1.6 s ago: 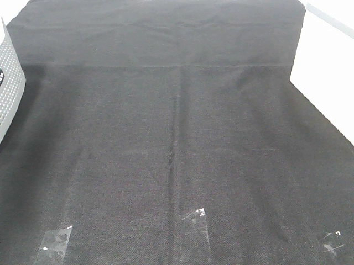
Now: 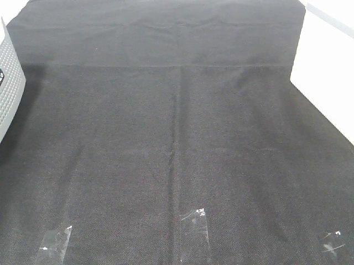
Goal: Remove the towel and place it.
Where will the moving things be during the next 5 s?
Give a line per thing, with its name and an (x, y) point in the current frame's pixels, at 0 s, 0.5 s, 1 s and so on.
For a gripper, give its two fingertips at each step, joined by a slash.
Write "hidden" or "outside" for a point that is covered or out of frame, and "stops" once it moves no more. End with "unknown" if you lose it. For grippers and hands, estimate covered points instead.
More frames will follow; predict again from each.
blue towel: hidden hidden hidden hidden hidden hidden hidden hidden hidden (25, 31) (30, 40)
right gripper: outside outside outside outside outside outside outside outside outside (303, 122)/(314, 105) (233, 71)/(247, 40)

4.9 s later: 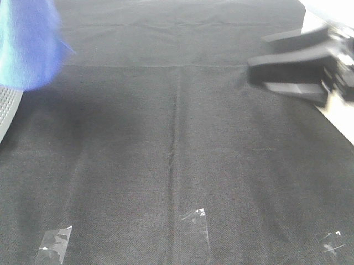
blue towel: (28, 40) (38, 41) (48, 42) (56, 42) (59, 42) (62, 41) (70, 38) (87, 31) (97, 39) (147, 57) (151, 46)
right gripper: (248, 71)/(263, 39) (190, 70)/(204, 43) (132, 70)/(145, 47) (92, 76)/(105, 57) (94, 74)/(103, 61) (97, 68)/(102, 62) (117, 57)/(119, 54) (162, 38)/(162, 35) outside outside outside

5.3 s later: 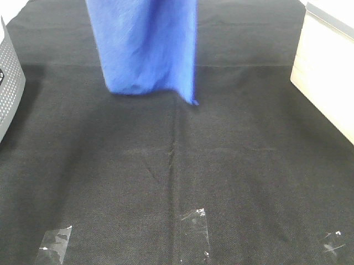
blue towel: (147, 38) (148, 28) (177, 33) (163, 36) (164, 32) (164, 33) (159, 37) (162, 41) (163, 40) (155, 38) (147, 42)

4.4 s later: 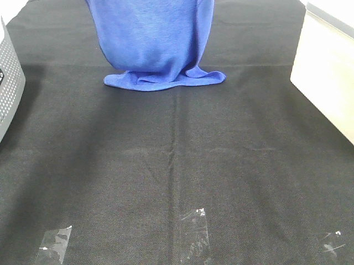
blue towel: (156, 38) (149, 41) (142, 45) (139, 53) (154, 86) (167, 153) (165, 194) (162, 194) (164, 193) stops
right gripper: outside outside outside outside (280, 67)/(277, 59) (304, 183)/(300, 176) (313, 264)/(311, 264) outside outside outside outside

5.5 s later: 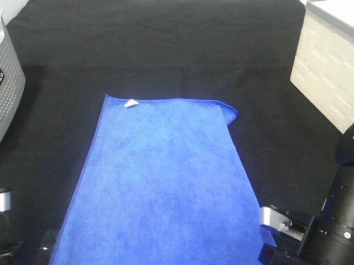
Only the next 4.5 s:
blue towel: (164, 192) (171, 190) (176, 189) stops
left gripper: outside outside outside outside outside (13, 224)/(0, 224) (35, 135)/(9, 133) (69, 88)/(30, 87) (85, 86)/(48, 88) (98, 84)/(62, 89)
right gripper: outside outside outside outside (340, 264)/(303, 264) (339, 204)/(297, 199) (325, 125)/(284, 123) (308, 90)/(276, 81) (286, 100)/(252, 88) (268, 108)/(233, 94)

